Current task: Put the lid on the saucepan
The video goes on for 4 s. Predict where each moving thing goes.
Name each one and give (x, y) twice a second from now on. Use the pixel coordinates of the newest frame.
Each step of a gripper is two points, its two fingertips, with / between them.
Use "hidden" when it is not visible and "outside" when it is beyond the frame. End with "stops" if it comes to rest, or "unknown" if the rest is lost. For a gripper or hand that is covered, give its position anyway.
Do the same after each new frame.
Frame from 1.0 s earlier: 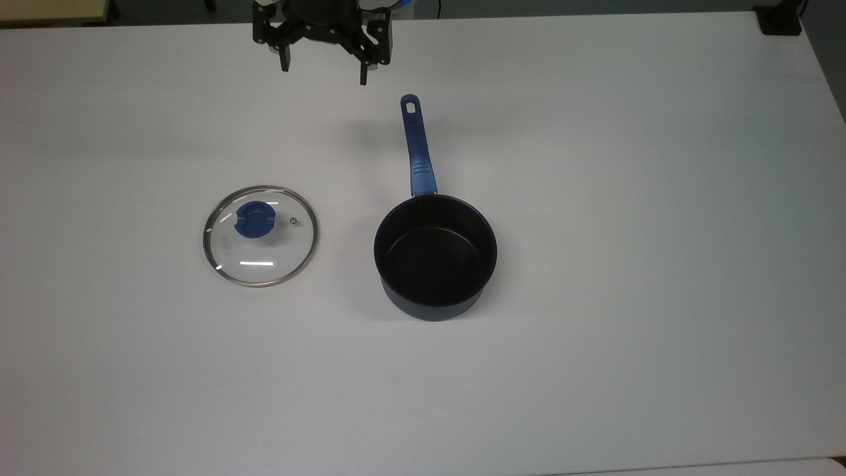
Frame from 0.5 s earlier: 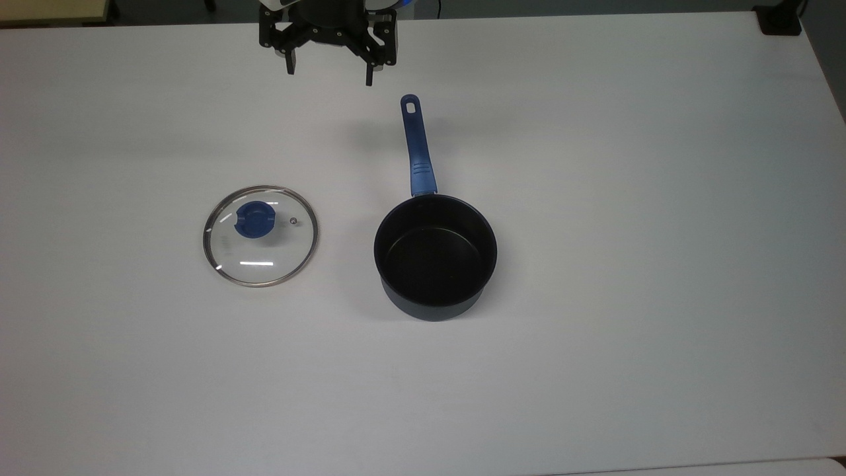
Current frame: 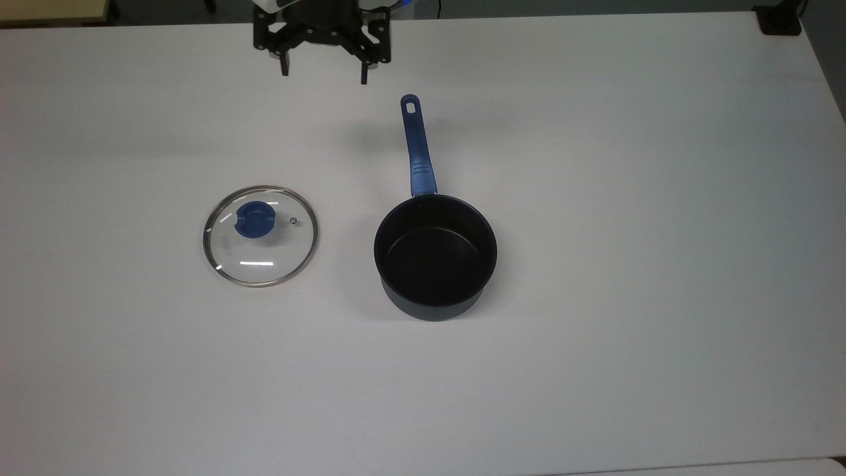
glass lid with blue knob: (260, 234) (260, 234) (260, 234) (258, 234) (264, 234) (317, 232) (425, 234) (436, 243) (441, 249)
robot gripper: (284, 74)/(364, 83) (227, 152)/(302, 158) (220, 198)/(285, 200) (223, 222)/(275, 223) (236, 223)/(282, 226) (289, 219)/(337, 222) (399, 217)/(450, 217) (412, 227)/(461, 226) (408, 232)/(475, 229)

